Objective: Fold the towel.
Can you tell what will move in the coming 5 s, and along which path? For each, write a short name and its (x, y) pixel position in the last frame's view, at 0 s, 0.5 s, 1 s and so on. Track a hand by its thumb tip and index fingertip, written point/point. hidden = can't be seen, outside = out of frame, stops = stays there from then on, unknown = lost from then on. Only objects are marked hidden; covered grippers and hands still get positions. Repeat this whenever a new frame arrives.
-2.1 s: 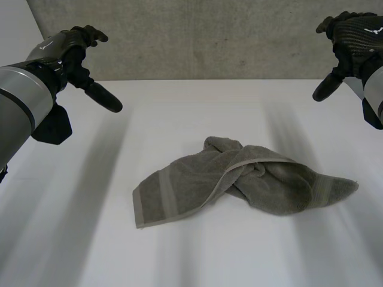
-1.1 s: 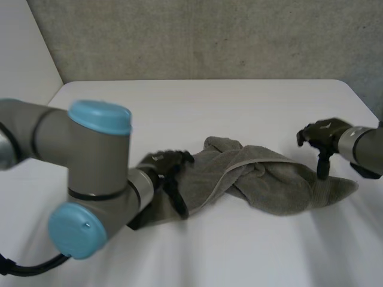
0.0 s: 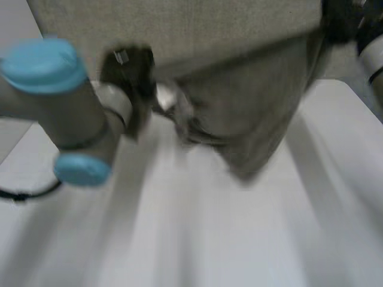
grey towel: (230, 99) (208, 75) (200, 157) (198, 158) (196, 158) (196, 159) (197, 160) (198, 160) (200, 145) (203, 108) (221, 130)
left robot hand: (150, 96)/(153, 84) (138, 94)/(142, 81) (133, 194)/(145, 171) (125, 214)/(138, 184) (101, 243)/(111, 194) (100, 237)/(104, 191) (96, 224)/(102, 188) (91, 218)/(97, 189) (76, 174)/(83, 154) (49, 75)/(54, 63) (89, 82)/(93, 74)
right robot hand: (329, 39)/(324, 29) (307, 80)/(299, 65) (270, 189)/(258, 172) (270, 190)/(259, 174) (268, 193)/(256, 177) (267, 195)/(254, 180) (266, 197)/(254, 182) (266, 197)/(254, 182) (293, 155)/(282, 141) (361, 51)/(352, 36) (316, 62)/(307, 50)

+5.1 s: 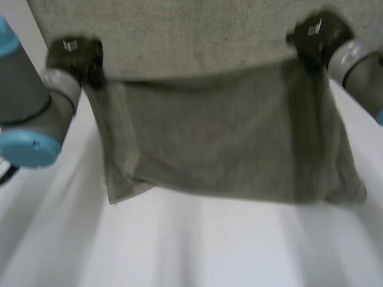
grey towel: (224, 135) (203, 91) (196, 141) (193, 151) (193, 148) (193, 151) (191, 152) (191, 152) (191, 152) (191, 152) (194, 153)
left robot hand: (98, 84)/(101, 77) (105, 130)/(109, 120) (97, 155)/(101, 144) (82, 166)/(85, 157) (66, 158)/(68, 151) (64, 156)/(66, 149) stops
right robot hand: (307, 65)/(298, 53) (276, 132)/(263, 120) (278, 165)/(266, 152) (280, 187)/(272, 174) (282, 189)/(279, 175) (289, 186)/(279, 167) (281, 212)/(268, 190) (279, 211)/(267, 190) (281, 205)/(269, 187) (282, 196)/(271, 180) (287, 185)/(280, 173)

